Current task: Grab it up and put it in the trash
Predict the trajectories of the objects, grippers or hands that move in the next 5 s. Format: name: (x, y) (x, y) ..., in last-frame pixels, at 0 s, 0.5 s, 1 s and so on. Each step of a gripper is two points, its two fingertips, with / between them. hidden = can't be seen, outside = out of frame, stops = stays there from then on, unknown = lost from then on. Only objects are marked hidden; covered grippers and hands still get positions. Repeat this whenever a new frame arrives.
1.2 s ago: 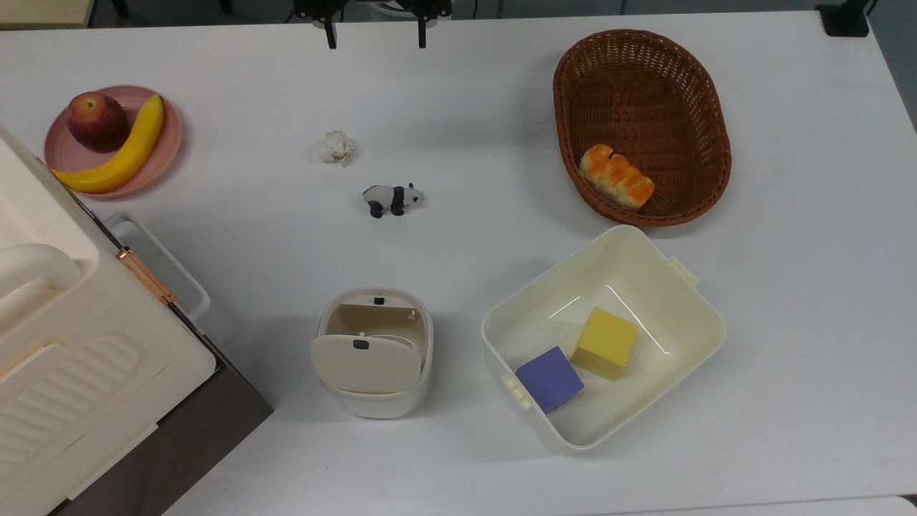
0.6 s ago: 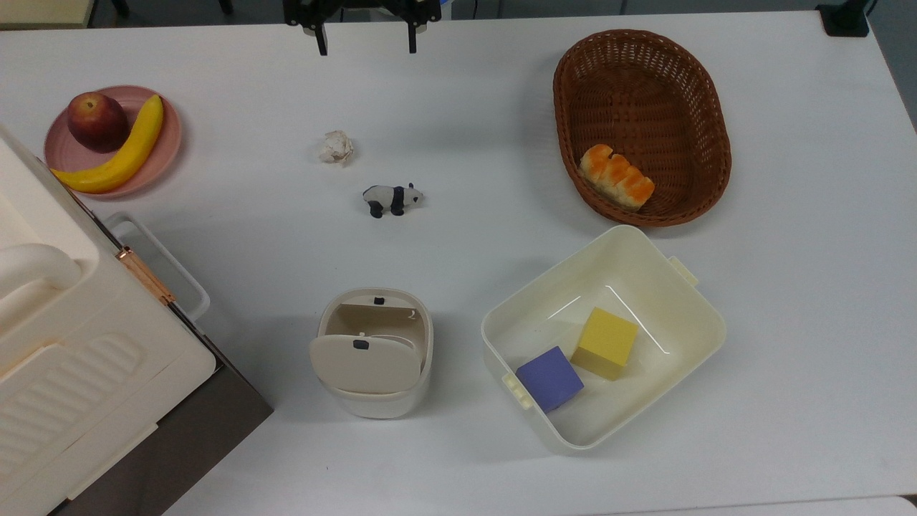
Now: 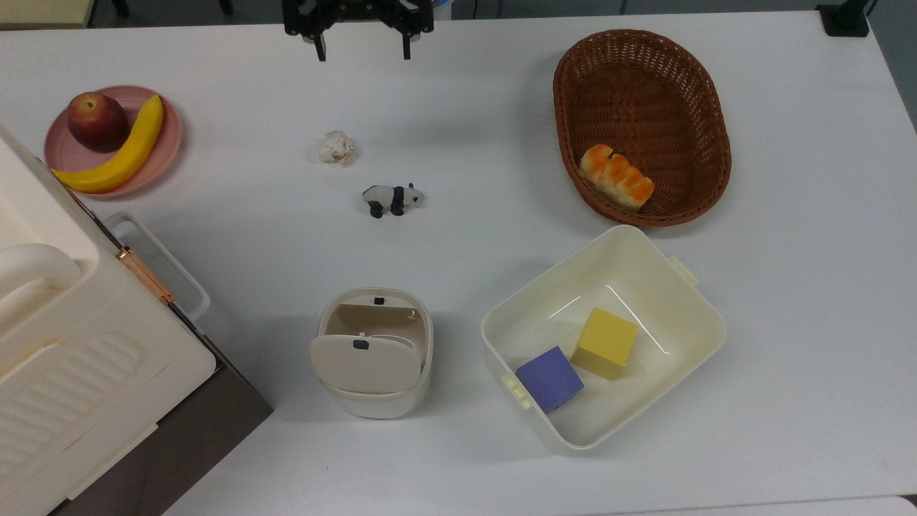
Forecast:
crumpled white paper ball: (335, 148) (335, 148) (335, 148) (335, 148) (335, 148) (334, 148) (327, 153) (315, 163) (309, 195) (334, 274) (345, 316)
gripper: (326, 55)/(403, 54) (296, 54)/(365, 59) (294, 100)/(359, 97) (299, 128)/(360, 129) (304, 133)/(362, 134) (304, 149)/(360, 149) (325, 153)/(339, 153) (309, 168)/(321, 169) (302, 191)/(317, 192) (327, 285)/(343, 285) (341, 326)/(356, 325)

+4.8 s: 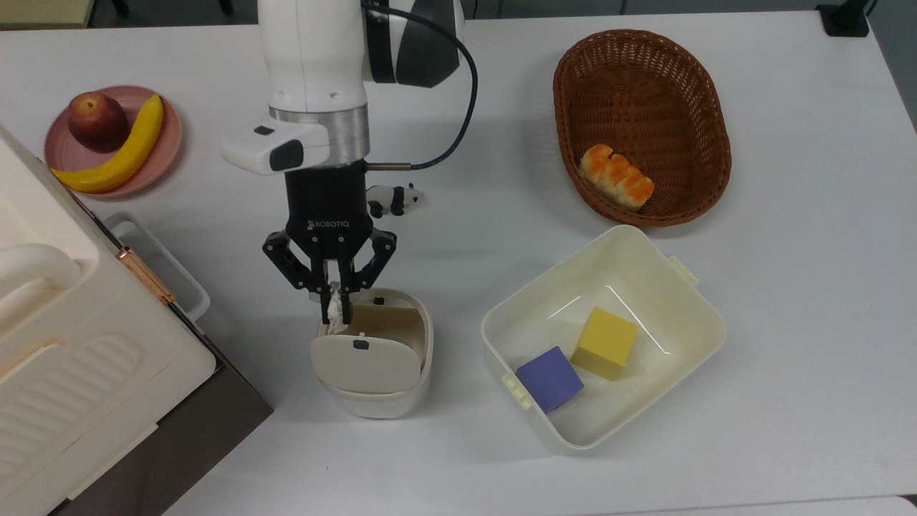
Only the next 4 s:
crumpled white paper ball: (335, 312) (362, 321) hidden hidden hidden hidden hidden hidden hidden
gripper: (330, 320)/(345, 320) (358, 330)/(373, 330) (342, 329)/(390, 327) (325, 321)/(405, 318) (321, 210)/(404, 206) (338, 40)/(418, 43) (306, 21)/(386, 26) (311, 22)/(391, 27) (327, 25)/(407, 28)

